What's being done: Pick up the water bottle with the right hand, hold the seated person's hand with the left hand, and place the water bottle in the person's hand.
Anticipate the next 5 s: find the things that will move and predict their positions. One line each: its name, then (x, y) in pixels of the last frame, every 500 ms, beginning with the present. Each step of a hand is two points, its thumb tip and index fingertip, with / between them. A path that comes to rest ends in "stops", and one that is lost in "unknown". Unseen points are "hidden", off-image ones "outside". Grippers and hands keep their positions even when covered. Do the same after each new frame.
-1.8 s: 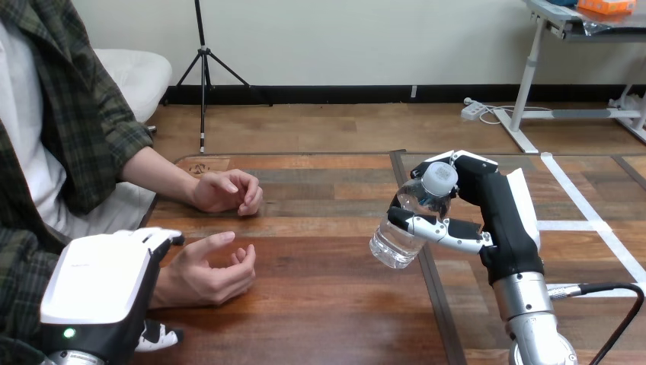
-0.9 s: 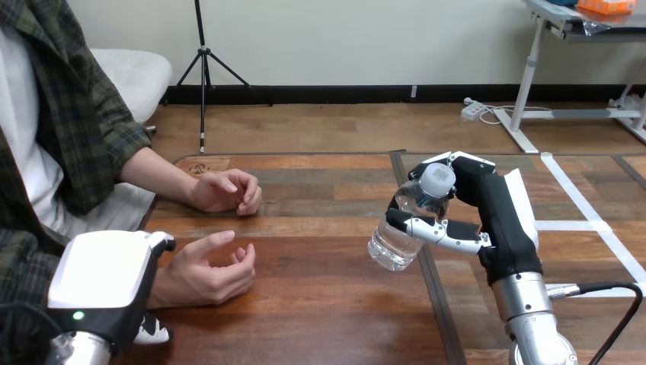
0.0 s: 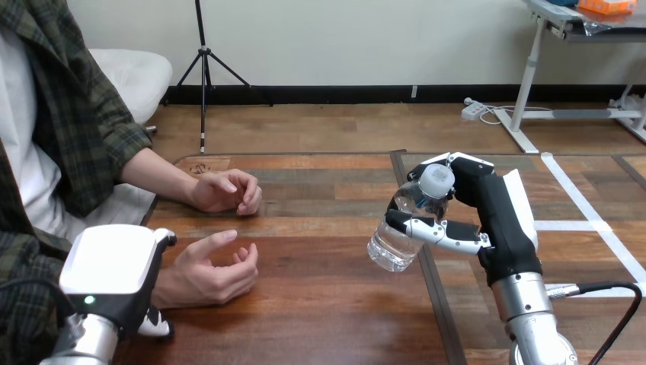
left robot hand: (170, 332)/(173, 240) (170, 326)/(174, 235) (171, 321)/(175, 231) (172, 316)/(177, 227) (177, 315)/(180, 231) (185, 308)/(189, 242) (188, 310)/(194, 245) (190, 311)/(199, 248) (192, 308)/(199, 247) (195, 305)/(200, 246) (200, 300)/(201, 245)
human hand on the right: (236, 233)/(253, 245) (240, 232)/(257, 244) (243, 231)/(260, 244) (248, 230)/(263, 243) (258, 228)/(272, 241) (262, 224)/(275, 238) (265, 226)/(277, 240) (268, 228)/(279, 241) (269, 226)/(280, 240) (271, 225)/(281, 239) (271, 221)/(283, 234)

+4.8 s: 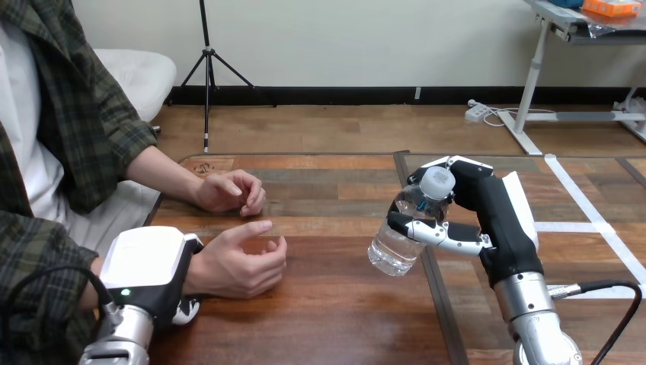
left robot hand: (196, 303)/(200, 246) (202, 298)/(203, 243) (207, 293)/(205, 241) (209, 292)/(207, 240) (211, 292)/(206, 241) (218, 291)/(209, 239) (234, 292)/(220, 236) (250, 292)/(230, 235) (258, 289)/(235, 233) (265, 285)/(241, 229) (269, 283)/(244, 228)
human hand on the right: (272, 224)/(282, 238) (271, 218)/(283, 230) (271, 214)/(284, 222) (269, 212)/(284, 218) (267, 212)/(283, 217) (268, 211)/(283, 215) (274, 212)/(288, 216) (281, 214)/(295, 217) (286, 210)/(301, 214) (291, 205)/(306, 210) (295, 204)/(313, 210)

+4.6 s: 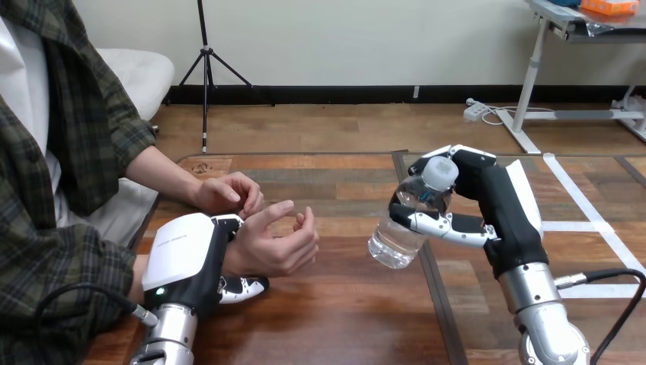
clear water bottle: (412, 214) (410, 213) (409, 213) (408, 213) (405, 204) (403, 194) (398, 179) (392, 161) (374, 148) (358, 148) (347, 153)
left robot hand: (266, 283)/(242, 228) (270, 283)/(245, 228) (273, 283)/(248, 227) (277, 283)/(251, 227) (285, 284)/(260, 226) (294, 285)/(268, 224) (308, 285)/(281, 224) (324, 289)/(297, 224) (335, 294)/(309, 228) (338, 298)/(312, 231) (339, 301)/(313, 234)
right robot hand: (391, 210)/(409, 171) (389, 210)/(407, 171) (388, 210)/(406, 171) (387, 210)/(405, 170) (384, 200)/(402, 161) (382, 191)/(400, 151) (376, 178)/(395, 134) (370, 161)/(389, 115) (353, 152)/(371, 101) (336, 156)/(352, 102) (324, 163)/(338, 107)
human hand on the right: (293, 204)/(308, 209) (296, 205)/(314, 210) (300, 206)/(321, 212) (304, 207)/(327, 214) (312, 208)/(342, 222) (321, 208)/(357, 231) (335, 206)/(384, 234) (351, 208)/(409, 239) (364, 213)/(424, 242) (367, 217)/(428, 246) (368, 222)/(430, 248)

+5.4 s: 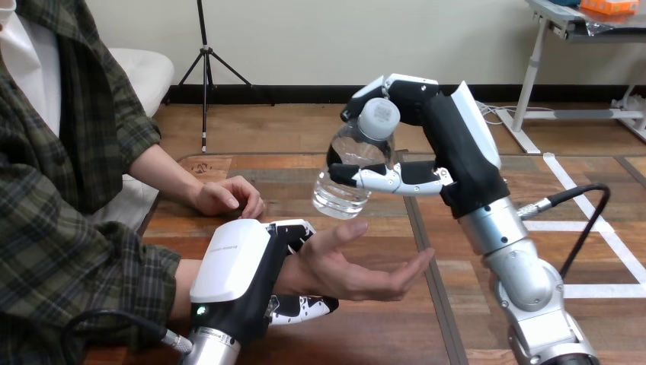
clear water bottle: (354, 160) (372, 157) (388, 160) (393, 170) (392, 184) (387, 198) (383, 207) (379, 216) (378, 224) (379, 232) (380, 239)
right robot hand: (330, 171)/(343, 116) (348, 164)/(364, 111) (363, 163)/(382, 115) (369, 170)/(389, 126) (366, 184)/(385, 141) (362, 198)/(378, 156) (357, 208)/(372, 166) (352, 217)/(367, 176) (351, 227)/(365, 186) (353, 238)/(365, 194) (354, 249)/(365, 203)
human hand on the right: (366, 225)/(430, 250) (365, 224)/(429, 250) (364, 223)/(427, 249) (364, 223)/(426, 250) (364, 223)/(426, 250) (364, 223)/(426, 250) (364, 224)/(426, 250) (364, 225)/(427, 250) (365, 226)/(427, 253) (366, 227)/(426, 259) (366, 229)/(426, 264)

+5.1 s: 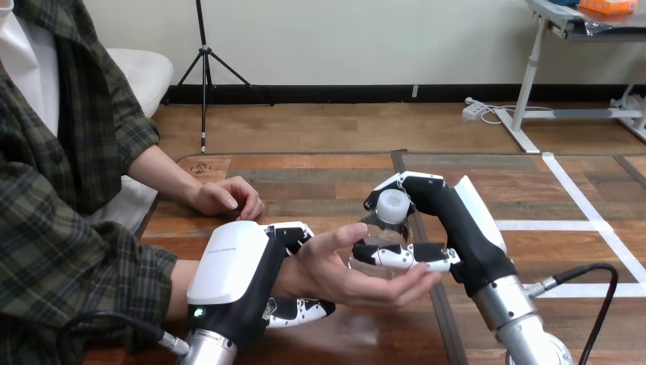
right robot hand: (354, 251)/(365, 205) (352, 253)/(364, 206) (353, 251)/(365, 203) (355, 248)/(367, 201) (354, 247)/(366, 199) (353, 247)/(365, 199) (353, 253)/(364, 205) (353, 260)/(364, 212) (353, 261)/(364, 213) stops
human hand on the right: (366, 229)/(426, 265) (368, 231)/(438, 281) (368, 230)/(435, 284) (367, 229)/(434, 280) (368, 228)/(431, 275) (368, 227)/(427, 274) (368, 227)/(424, 279) (369, 225)/(420, 285) (367, 217)/(414, 285) (369, 210)/(408, 286) (373, 208)/(407, 288)

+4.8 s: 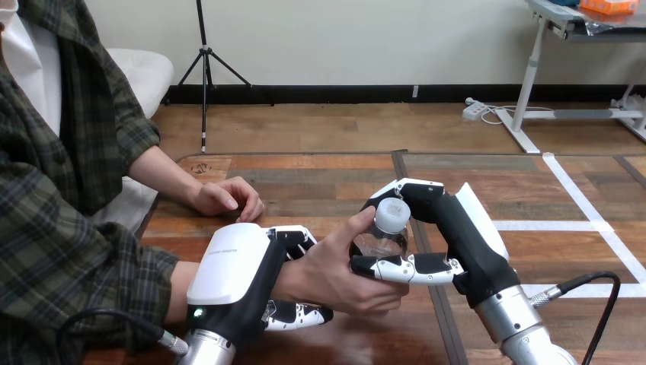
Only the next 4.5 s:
clear water bottle: (380, 247) (378, 248) (376, 248) (376, 248) (373, 247) (368, 245) (366, 244) (363, 242) stops
left robot hand: (332, 315)/(315, 245) (332, 315)/(316, 245) (332, 315)/(316, 245) (332, 315)/(316, 245) (331, 314)/(314, 244) (329, 316)/(311, 242) (327, 323)/(313, 238) (327, 329)/(315, 230) (335, 330)/(320, 206) (355, 326)/(331, 190)
right robot hand: (351, 263)/(361, 213) (348, 265)/(358, 212) (347, 265)/(356, 212) (346, 265)/(356, 211) (345, 264)/(353, 205) (345, 261)/(356, 184) (347, 258)/(370, 154) (349, 256)/(382, 129) stops
human hand on the right: (373, 209)/(408, 287) (373, 208)/(406, 288) (371, 209)/(406, 288) (370, 211)/(406, 288) (368, 212)/(403, 286) (365, 211)/(399, 282) (363, 211)/(397, 279) (361, 210)/(395, 276) (359, 206)/(391, 275) (357, 205)/(387, 274)

